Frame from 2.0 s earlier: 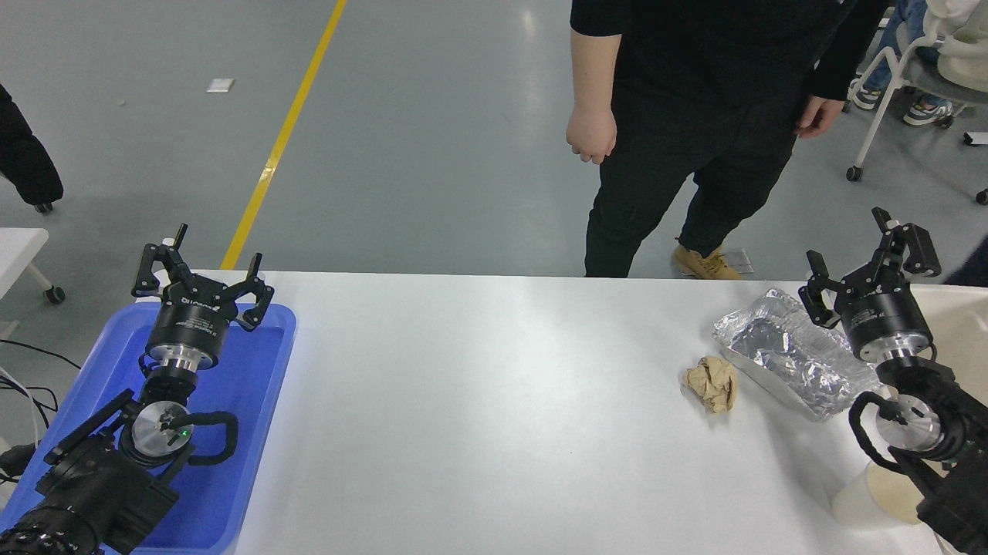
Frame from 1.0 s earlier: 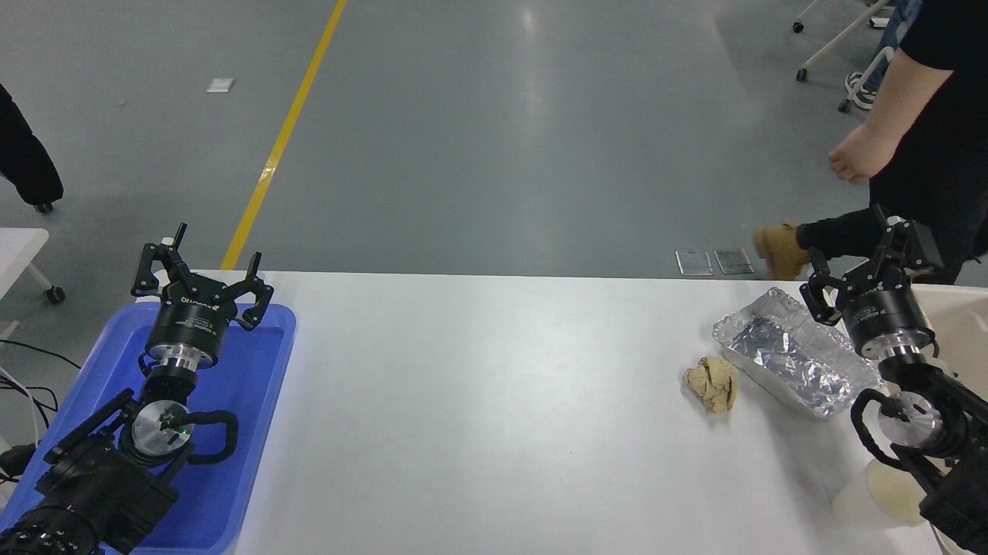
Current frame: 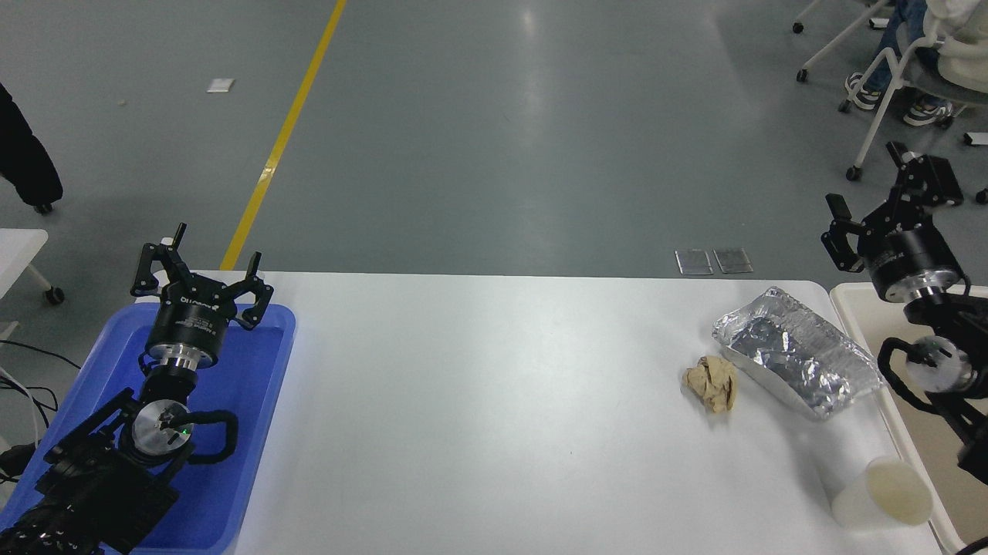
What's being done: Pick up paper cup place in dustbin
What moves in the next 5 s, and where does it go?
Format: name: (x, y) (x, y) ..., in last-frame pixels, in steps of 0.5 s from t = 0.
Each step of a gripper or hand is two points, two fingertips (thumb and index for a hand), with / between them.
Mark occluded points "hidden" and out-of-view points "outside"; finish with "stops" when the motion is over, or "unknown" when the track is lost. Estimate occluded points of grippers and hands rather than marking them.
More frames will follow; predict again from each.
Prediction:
left hand of person in black: outside outside outside outside outside outside outside (935, 208)/(912, 206) (861, 188)/(838, 185) (846, 193)/(823, 191) (857, 198)/(836, 199)
right hand of person in black: outside outside outside outside outside outside outside (909, 213)/(896, 223) (835, 190)/(824, 200) (821, 197)/(812, 210) (835, 206)/(825, 218)
robot's right gripper: (884, 140)/(831, 190) (840, 167)/(857, 216) (878, 180)/(947, 206) (844, 190)/(924, 217) (780, 258)/(863, 269) (789, 297)/(871, 298) (912, 413)/outside (932, 450)/outside (919, 481)/outside (899, 502)/(944, 506) (911, 502)/(911, 502)

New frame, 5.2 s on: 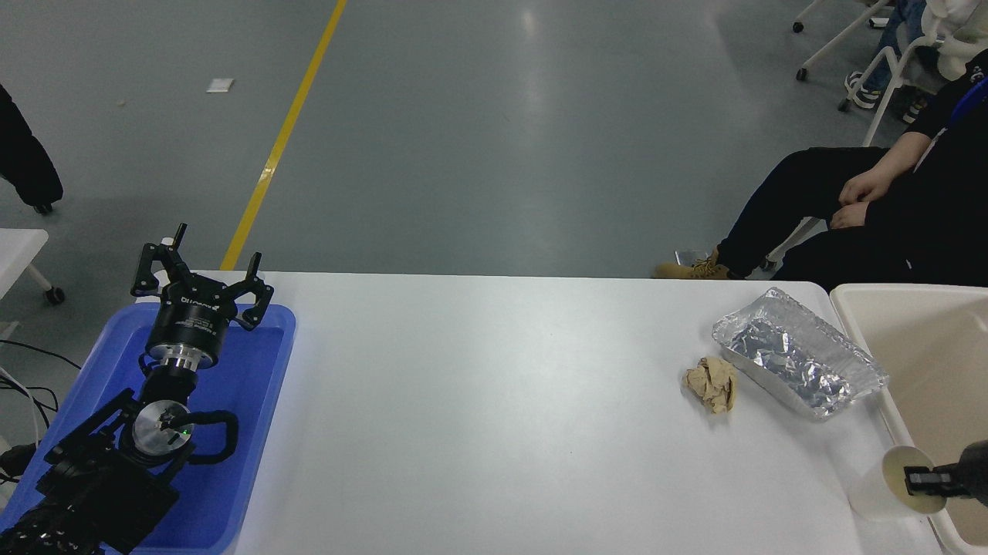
white paper cup: (895, 484) (920, 416) (923, 312) (920, 253) hidden hidden hidden hidden hidden hidden hidden
left hand of person in black: (861, 200)/(841, 202) (852, 193)/(835, 195) (854, 187)/(837, 192) (898, 192)/(881, 196) (928, 194)/(911, 199) (956, 211)/(939, 217) outside outside outside (983, 202)/(969, 213) (979, 197)/(963, 208)
right hand of person in black: (841, 210)/(831, 222) (838, 201)/(829, 214) (841, 197)/(833, 211) (892, 197)/(881, 208) (926, 197)/(914, 208) (956, 213)/(940, 225) outside outside outside (977, 214)/(963, 223) (971, 211)/(957, 220)
hand of person in green jacket: outside outside outside outside outside outside outside outside outside (266, 19)/(272, 36) (317, 35)/(323, 47)
robot's right gripper: (918, 490)/(918, 490) (943, 428)/(943, 428) (940, 299)/(940, 299) (943, 253)/(943, 253) outside outside outside outside outside outside (981, 343)/outside

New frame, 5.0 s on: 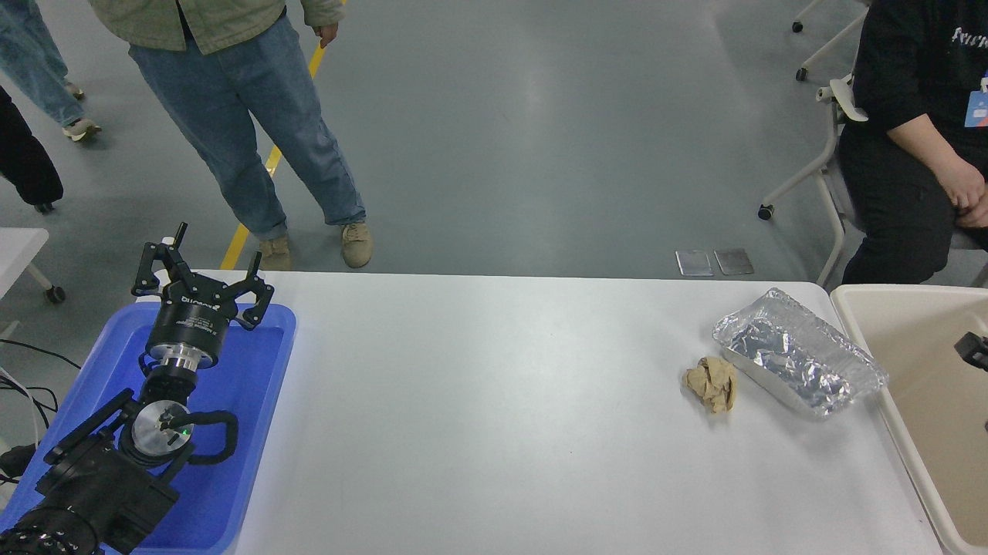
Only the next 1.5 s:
hand of person in green jacket: (316, 34)/(323, 46) (332, 64)/(338, 72) outside outside
robot's right gripper: (981, 345)/outside (916, 239)/(984, 268) (803, 179)/(871, 194) (761, 198)/(837, 207)

